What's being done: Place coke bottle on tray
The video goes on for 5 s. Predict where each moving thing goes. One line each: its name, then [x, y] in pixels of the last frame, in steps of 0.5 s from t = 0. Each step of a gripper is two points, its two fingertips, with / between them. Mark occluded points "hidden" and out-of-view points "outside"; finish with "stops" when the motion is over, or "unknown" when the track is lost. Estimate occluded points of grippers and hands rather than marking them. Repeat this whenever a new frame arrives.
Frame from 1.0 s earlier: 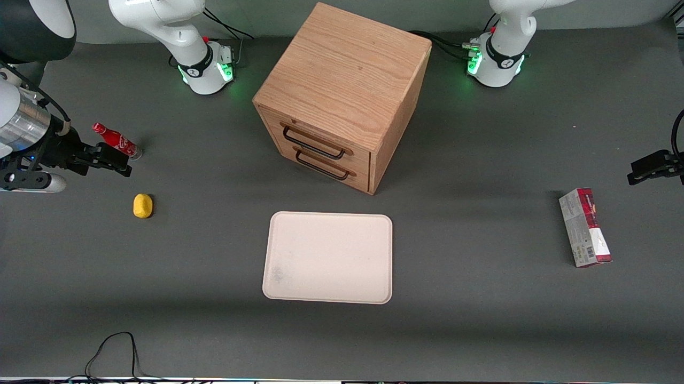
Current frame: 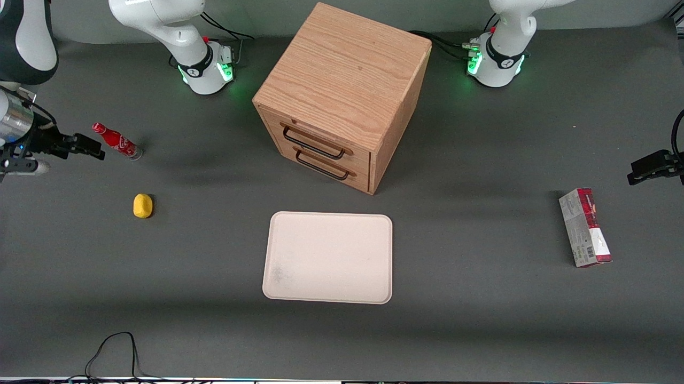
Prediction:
red coke bottle: [120, 142] [120, 142] [120, 142] [120, 142] [120, 142] [105, 148] [85, 157] [59, 179] [73, 208] [151, 216] [210, 236]
gripper: [70, 155]/[103, 156] [74, 139]/[102, 137] [85, 140]/[111, 138] [90, 138]/[115, 136] [100, 137]/[114, 136] [101, 139]/[111, 138] [66, 150]/[78, 149] [28, 173]/[43, 172] [37, 206]/[54, 205] [116, 212]/[132, 211] [219, 234]/[234, 233]

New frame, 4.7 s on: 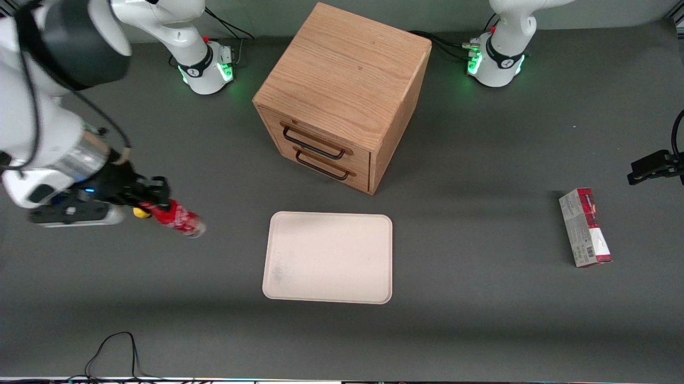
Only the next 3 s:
red coke bottle: [177, 219] [227, 245] [274, 271] [279, 274] stops
gripper: [152, 210]/[168, 209] [239, 247]/[254, 246] [260, 266]/[273, 265] [265, 270]/[280, 269] [248, 274]/[281, 273] [199, 258]/[236, 258] [111, 206]/[150, 205]

